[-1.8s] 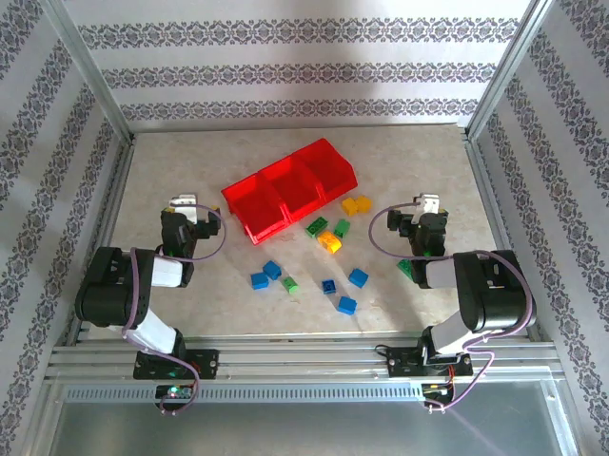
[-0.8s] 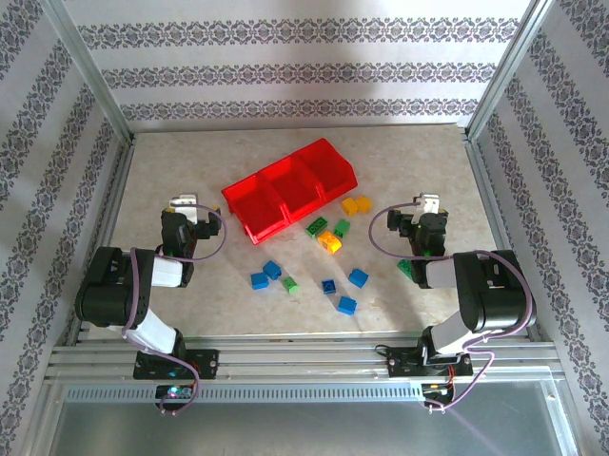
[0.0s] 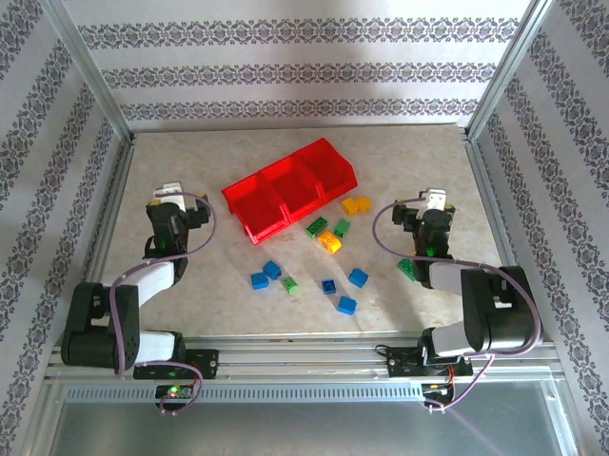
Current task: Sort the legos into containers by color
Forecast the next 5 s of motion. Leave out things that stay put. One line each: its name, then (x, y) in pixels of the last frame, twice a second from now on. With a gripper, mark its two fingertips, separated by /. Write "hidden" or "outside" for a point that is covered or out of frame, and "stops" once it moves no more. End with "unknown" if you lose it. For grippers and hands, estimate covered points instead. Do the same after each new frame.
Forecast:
red three-compartment bin: (290, 191) (290, 191) (290, 191) (285, 194) (278, 200) (276, 205) stops
robot's left gripper: (164, 201)/(198, 196) (186, 189)/(218, 179) (215, 206)/(245, 201) (221, 211)/(236, 210) (211, 209)/(218, 208) (209, 206)/(215, 206) (211, 200)/(217, 199) (206, 191)/(215, 190) (196, 181)/(222, 176) (215, 220)/(249, 221) (241, 262)/(272, 272)
robot's right gripper: (404, 200)/(438, 204) (421, 196)/(455, 206) (424, 220)/(457, 235) (421, 238)/(454, 254) (416, 243)/(446, 259) (412, 246)/(440, 261) (412, 247)/(438, 261) (410, 249)/(432, 261) (405, 237)/(427, 248) (383, 225)/(406, 233) (380, 224)/(413, 234)

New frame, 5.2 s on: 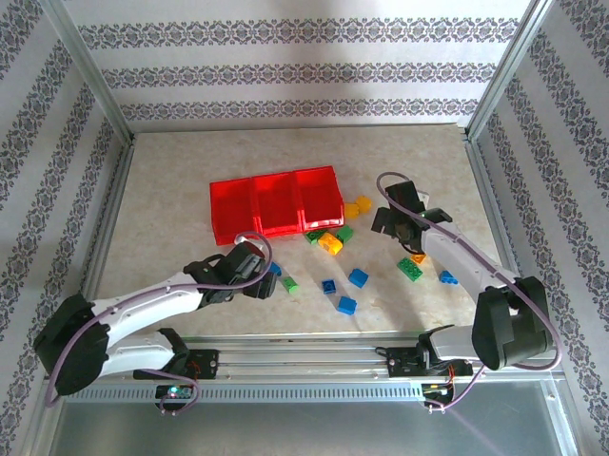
small blue lego brick: hidden hidden hidden (249, 279) hidden hidden hidden hidden hidden hidden (232, 214)
robot's left gripper: (240, 271)/(269, 280) (242, 276)/(266, 283) (237, 272)/(258, 274) (236, 274)/(254, 275) (241, 275)/(251, 276) (230, 236)/(241, 236) (227, 209)/(238, 208) (227, 208)/(237, 207) (226, 206)/(242, 204) (239, 217)/(272, 216) (248, 251)/(281, 253)

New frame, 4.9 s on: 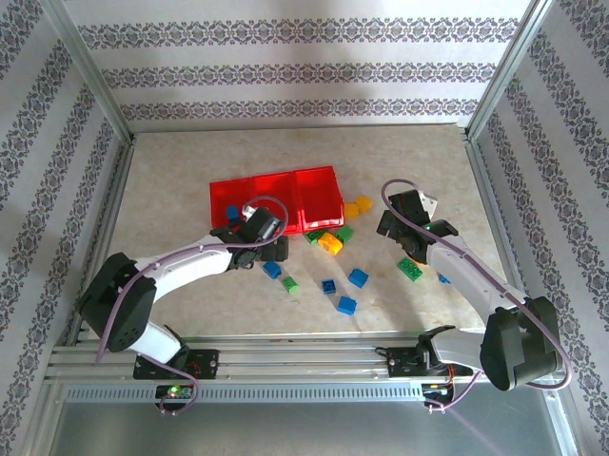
small blue lego brick: (272, 270) (272, 270) hidden hidden hidden hidden hidden hidden hidden (240, 223) (240, 223)
robot's left gripper: (247, 246)/(280, 247) (246, 262)/(278, 265) (239, 272)/(263, 275) (243, 276)/(258, 278) (247, 267)/(258, 268) (235, 222)/(245, 222) (227, 205)/(238, 204) (230, 208)/(243, 207) (228, 205)/(245, 203) (220, 200)/(246, 196) (216, 209)/(250, 204)
robot's right gripper: (391, 223)/(424, 236) (391, 224)/(424, 237) (391, 224)/(424, 237) (391, 225)/(424, 237) (391, 225)/(424, 238) (390, 225)/(423, 238) (391, 226)/(424, 239) (390, 226)/(422, 239) (389, 227)/(422, 239) (389, 229)/(419, 240) (372, 204)/(400, 213)

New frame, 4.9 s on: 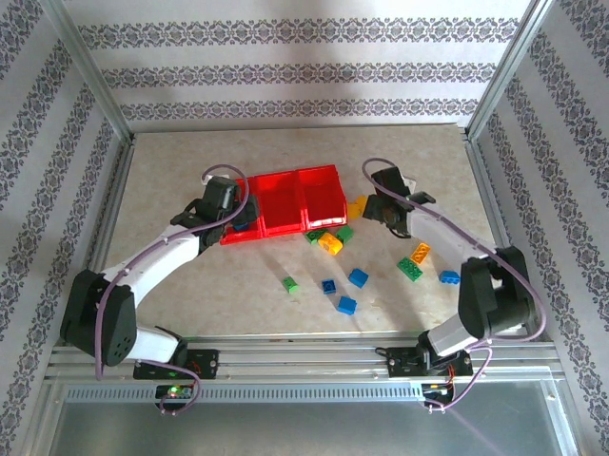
small yellow lego brick: (364, 203) (364, 203) (365, 205) (367, 209) (372, 217) (378, 226) (382, 233) (380, 233) hidden hidden hidden
robot's right gripper: (376, 210)/(404, 220) (363, 191)/(388, 198) (358, 194)/(380, 201) (365, 202)/(383, 208) (368, 209)/(385, 215) (375, 225)/(391, 231) (375, 228)/(392, 234) (375, 230)/(388, 234) (369, 226)/(381, 229) (356, 208)/(369, 210) (327, 195)/(339, 195)

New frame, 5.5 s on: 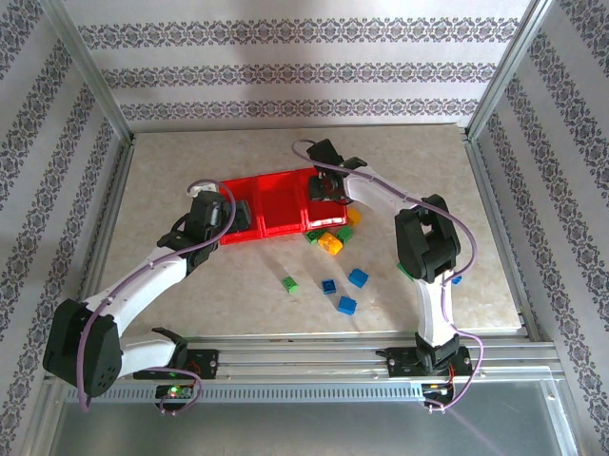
robot's left gripper: (207, 214)/(240, 207) (207, 214)/(240, 207) (209, 216)/(242, 208) (211, 216)/(244, 209) (214, 216)/(247, 210) (218, 214)/(250, 207) (218, 204)/(248, 196) (224, 195)/(254, 187) (221, 185)/(251, 177) (215, 189)/(245, 181) (214, 192)/(245, 183)
robot's right gripper: (316, 193)/(332, 193) (315, 190)/(333, 189) (361, 208)/(379, 212) (356, 222)/(374, 227) (353, 220)/(370, 225) (348, 213)/(365, 218) (349, 213)/(365, 218) (355, 215)/(370, 219) (357, 220)/(376, 223) (351, 220)/(372, 223) (359, 215)/(375, 217)

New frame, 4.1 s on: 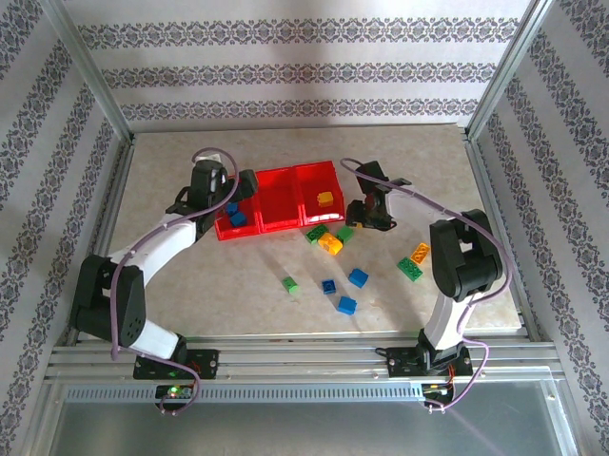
small yellow lego brick: (358, 219) (361, 220) (365, 220) (367, 220) hidden hidden (316, 198) stops
robot's left gripper: (219, 185)/(249, 177) (215, 191)/(245, 182) (214, 192)/(245, 184) (209, 192)/(241, 184) (206, 197)/(238, 188) (204, 201)/(235, 193) (202, 205)/(234, 197) (212, 211)/(244, 205) (247, 232)/(279, 233) (280, 228)/(306, 230) (294, 226)/(315, 229)
robot's right gripper: (354, 222)/(373, 225) (354, 220)/(374, 223) (360, 214)/(373, 216) (365, 217)/(373, 219) (346, 201)/(354, 202) (321, 192)/(329, 191) (313, 189)/(327, 188) (316, 192)/(333, 191) (334, 201)/(367, 202) (374, 203)/(409, 212) (381, 205)/(415, 216)

